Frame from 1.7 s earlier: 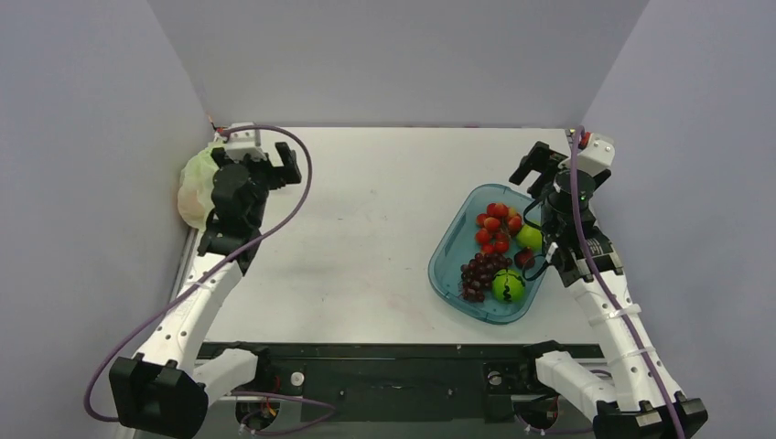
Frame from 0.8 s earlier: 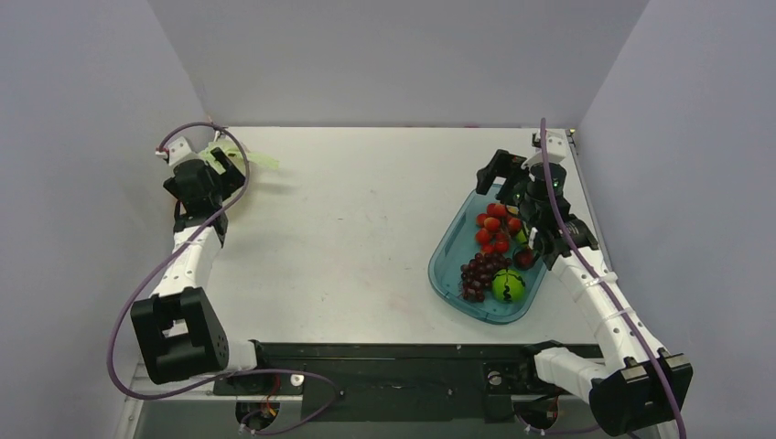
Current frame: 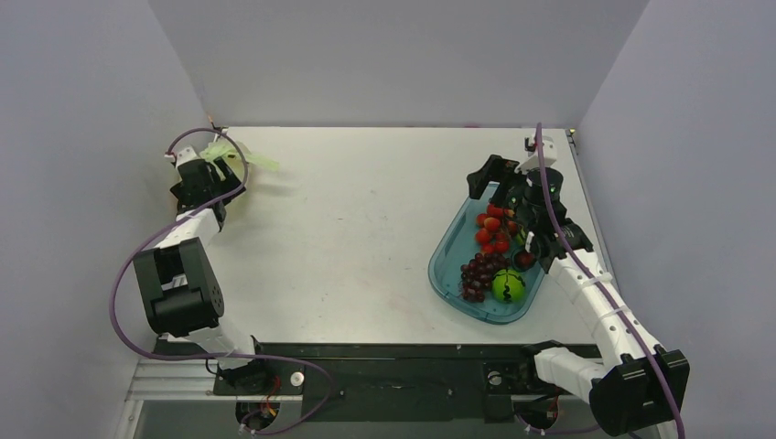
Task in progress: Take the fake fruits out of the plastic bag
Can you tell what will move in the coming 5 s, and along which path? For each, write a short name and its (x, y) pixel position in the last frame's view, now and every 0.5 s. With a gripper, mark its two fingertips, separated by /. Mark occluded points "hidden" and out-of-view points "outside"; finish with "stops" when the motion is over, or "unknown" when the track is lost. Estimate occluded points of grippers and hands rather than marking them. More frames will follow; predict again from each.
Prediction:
pale green plastic bag: (217, 184) (219, 184) (224, 184) (234, 183) (243, 181) (246, 181) (251, 183) (282, 201) (329, 237) (344, 252) (344, 253)
robot's left gripper: (209, 200)/(235, 183) (199, 207)/(224, 189) (221, 203)/(226, 199) (246, 198)/(246, 198) (250, 187)/(259, 182) (226, 162)/(240, 153) (235, 161)/(251, 154) (288, 196)/(288, 196) (349, 244)/(349, 244) (345, 244)/(356, 246) (346, 241)/(360, 247)
robot's right gripper: (470, 176)/(501, 182) (465, 176)/(494, 183) (464, 177)/(493, 184) (464, 176)/(492, 184) (465, 176)/(494, 184) (457, 183)/(487, 189) (454, 184)/(485, 189) (453, 184)/(484, 188) (448, 183)/(478, 186) (427, 193)/(457, 192) (420, 200)/(448, 203)

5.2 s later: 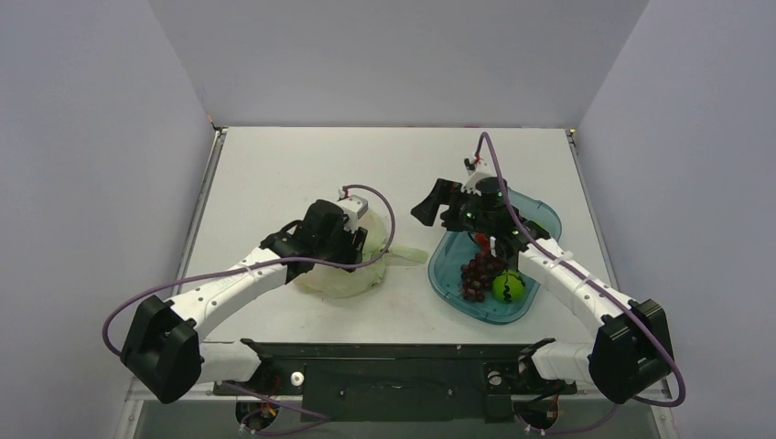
robot's left gripper: (347, 252)/(361, 259) (359, 268)/(359, 268) (351, 269)/(351, 269) (349, 265)/(349, 265) (349, 266)/(349, 266) (351, 269)/(351, 269) (336, 249)/(336, 249) (316, 238)/(316, 238) (324, 259)/(341, 264) (342, 249)/(359, 253) (348, 266)/(348, 266)
robot's right gripper: (412, 211)/(437, 216) (402, 228)/(426, 231) (395, 242)/(415, 245) (370, 245)/(390, 250) (359, 248)/(376, 251) (369, 245)/(369, 245) (402, 227)/(402, 227) (402, 205)/(402, 205) (388, 227)/(388, 227) (383, 219)/(383, 219) (382, 220)/(382, 220)

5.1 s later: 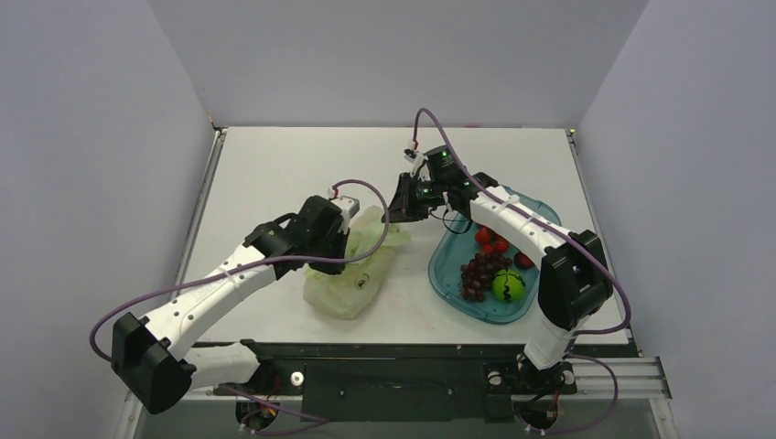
pale green plastic bag: (352, 263) (348, 260) (350, 261) (349, 265) (349, 266) (350, 265) (352, 256) (354, 235) (356, 243) stops
robot's left gripper: (343, 267)/(343, 267) (315, 263)/(319, 264) (314, 224)/(332, 228) (361, 229)/(374, 233) (368, 243)/(377, 247) (364, 244)/(372, 247) (329, 233)/(329, 233) (290, 232)/(290, 232) (317, 227)/(317, 227) (316, 204)/(333, 207) (348, 204)/(363, 209)
robot's right gripper: (383, 220)/(383, 220) (396, 203)/(396, 203) (395, 207)/(404, 210) (388, 208)/(409, 210) (384, 239)/(399, 238) (392, 236)/(392, 236) (406, 204)/(406, 204) (398, 181)/(398, 181) (387, 197)/(405, 202) (396, 219)/(407, 218) (396, 220)/(405, 219)

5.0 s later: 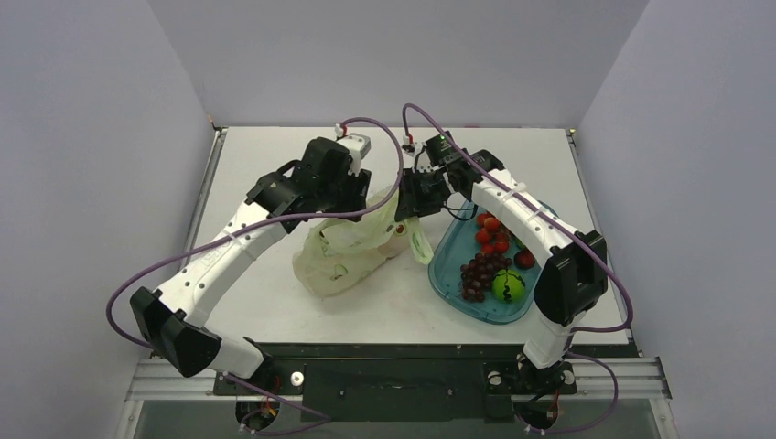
pale green plastic bag: (354, 243) (364, 227) (352, 178) (328, 232) (318, 249) (315, 250) (315, 251) (315, 255) (316, 253) (320, 249) (332, 256)
orange fruit: hidden hidden hidden (278, 247) (276, 249) (275, 250) (275, 250) hidden hidden hidden (299, 273)
robot's left gripper: (348, 204)/(363, 209) (317, 181)/(317, 181) (248, 147)/(248, 147) (294, 253)/(294, 253) (314, 292)/(314, 292) (314, 297)/(314, 297) (281, 271)/(295, 273) (312, 230)/(348, 238) (311, 231)/(335, 237) (294, 215)/(294, 215) (296, 208)/(296, 208)
robot's right gripper: (396, 220)/(405, 219) (397, 194)/(397, 194) (380, 120)/(380, 120) (391, 212)/(408, 213) (395, 230)/(420, 229) (338, 260)/(355, 262) (336, 270)/(336, 270) (344, 273)/(344, 273) (346, 272)/(346, 272) (379, 260)/(379, 260) (407, 269)/(413, 268)

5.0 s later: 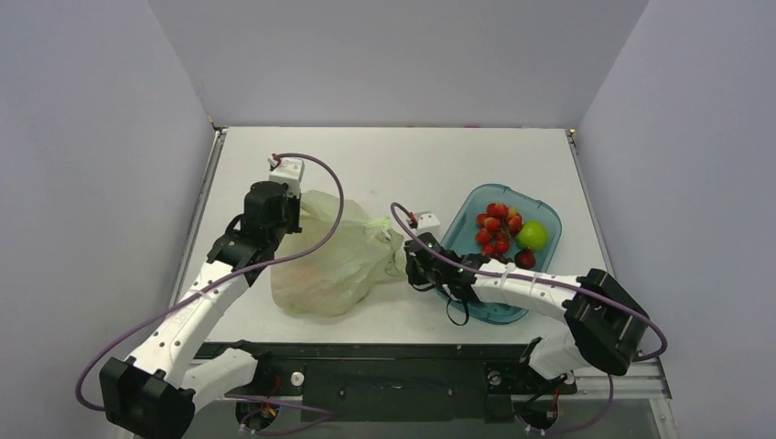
pale green plastic bag: (332, 256) (333, 256) (331, 255) (326, 253) (327, 255) (329, 256) (332, 258) (342, 257) (356, 259) stops
yellow banana: hidden (325, 230) (325, 232) (325, 238) (327, 236) (328, 235) (334, 239) (340, 244) stops
red round fruit: hidden (330, 224) (330, 225) (331, 230) (330, 229) (330, 228) hidden (347, 236) stops
robot's left gripper: (293, 207)/(293, 207) (306, 212)/(306, 212) (307, 212)/(307, 212) (307, 211)/(307, 211) (307, 206)/(307, 206) (308, 205)/(308, 205) (318, 208)/(318, 208) (325, 223)/(325, 223) (336, 233)/(336, 233) (327, 226)/(327, 226) (327, 226)/(327, 226)
robot's right gripper: (409, 269)/(411, 269) (405, 248)/(427, 236) (371, 253)/(376, 249) (318, 332)/(318, 332) (323, 328)/(340, 306) (363, 290)/(387, 274) (352, 267)/(367, 270) (383, 189)/(383, 189) (377, 186)/(376, 195) (422, 218)/(433, 227) (386, 257)/(402, 246)

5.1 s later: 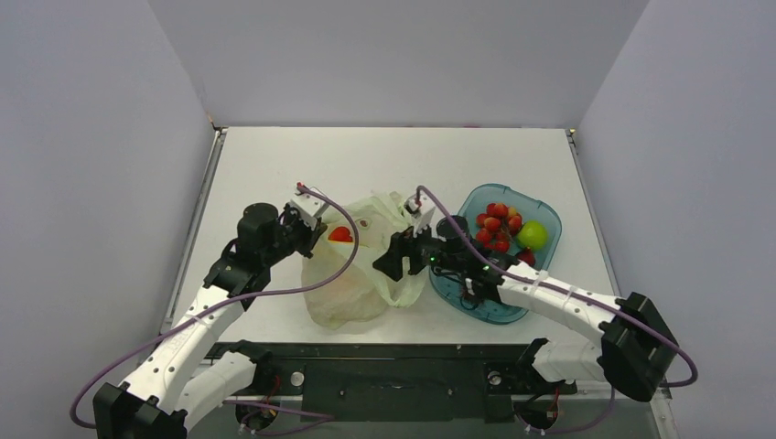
pale green plastic bag: (360, 261) (325, 274) (326, 278) (334, 278) (341, 275) (348, 272) (346, 281) (351, 280) (349, 282) (343, 281) (341, 279)
yellow banana: (344, 245) (336, 249) (332, 247) (335, 250) (336, 253) (337, 257) (336, 260) stops
robot's left gripper: (327, 225)/(327, 225) (322, 215)/(322, 215) (297, 232)/(311, 234) (295, 274)/(310, 272) (313, 301)/(313, 301) (296, 308)/(296, 308) (313, 314)/(313, 314) (318, 314)/(318, 314) (320, 321)/(320, 321) (315, 319)/(315, 319) (312, 316)/(312, 316)
robot's right gripper: (374, 264)/(390, 253) (304, 325)/(304, 325) (320, 310)/(332, 299) (335, 301)/(346, 292) (349, 288)/(358, 284) (380, 269)/(390, 266) (341, 295)/(352, 287) (337, 327)/(345, 318) (335, 271)/(351, 260) (340, 272)/(353, 263) (335, 263)/(340, 260)

